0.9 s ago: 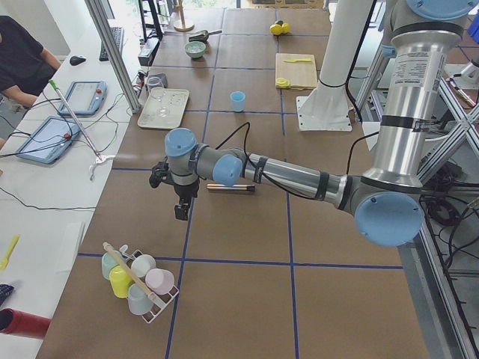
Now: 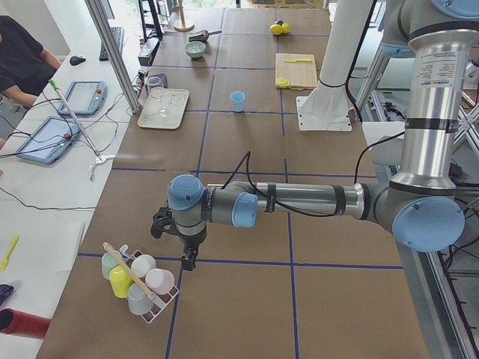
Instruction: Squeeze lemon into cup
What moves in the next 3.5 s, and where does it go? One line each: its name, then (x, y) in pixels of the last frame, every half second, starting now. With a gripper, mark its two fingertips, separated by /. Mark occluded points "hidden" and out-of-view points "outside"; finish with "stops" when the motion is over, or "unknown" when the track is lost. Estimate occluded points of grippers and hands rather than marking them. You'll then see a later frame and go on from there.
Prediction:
robot's left gripper: (192, 265)/(200, 240) (197, 269)/(204, 242) (202, 263)/(207, 236) stops

